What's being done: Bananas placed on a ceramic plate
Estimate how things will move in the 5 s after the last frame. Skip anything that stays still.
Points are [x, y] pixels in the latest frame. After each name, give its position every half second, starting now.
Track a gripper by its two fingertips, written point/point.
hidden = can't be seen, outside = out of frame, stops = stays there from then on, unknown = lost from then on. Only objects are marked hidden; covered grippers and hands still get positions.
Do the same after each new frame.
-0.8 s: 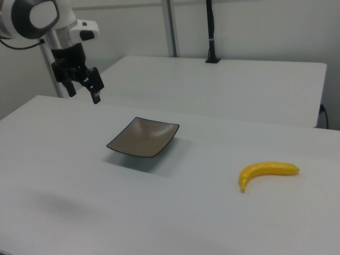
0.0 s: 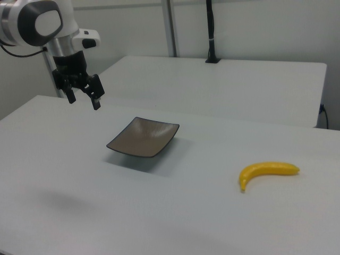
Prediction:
gripper: [97, 109]/[75, 104] [103, 113]/[80, 109] [148, 107]/[127, 101] [190, 108]/[171, 98] [230, 117]/[216, 100] [255, 136]/[243, 116] [272, 156]/[260, 136] [274, 173]/[262, 152] [274, 178]/[263, 158] [272, 175]/[263, 161] [271, 172]/[266, 166]

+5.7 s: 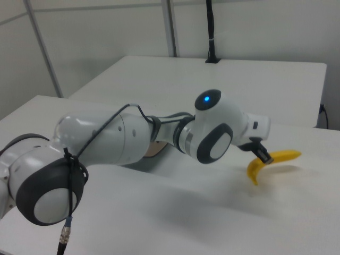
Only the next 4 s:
yellow banana: [270, 160] [227, 130] [183, 99] [165, 106] [150, 120] [142, 130] [143, 133] [144, 137] [144, 139]
gripper: [272, 162]/[266, 156] [247, 115]/[242, 110] [187, 94]/[182, 89] [142, 107]/[138, 103] [141, 122]/[137, 118] [144, 131]/[139, 127] [147, 122]/[135, 112] [112, 93]/[99, 83] [71, 96]/[53, 89]

